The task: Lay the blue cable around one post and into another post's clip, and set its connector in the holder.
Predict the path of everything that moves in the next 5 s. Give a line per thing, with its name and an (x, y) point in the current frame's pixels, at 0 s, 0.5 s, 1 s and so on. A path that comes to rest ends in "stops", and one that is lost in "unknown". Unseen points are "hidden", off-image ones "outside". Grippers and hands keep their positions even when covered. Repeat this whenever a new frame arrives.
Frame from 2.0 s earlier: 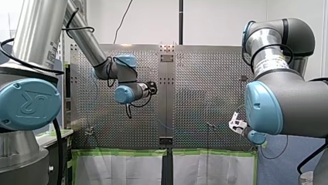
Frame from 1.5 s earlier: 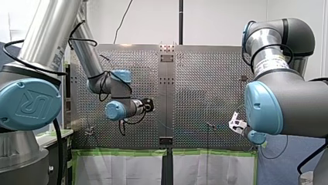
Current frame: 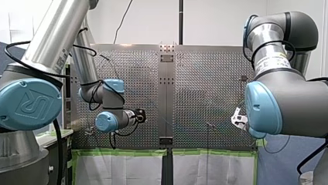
thin blue cable with connector: (162, 118) (165, 112) (166, 109) (168, 105) (168, 104) (169, 103) stops
robot's right gripper: (246, 121) (241, 110) (236, 101) (233, 91) (239, 78) (241, 69) (242, 77) (244, 76) (244, 81) (246, 80) (248, 78)

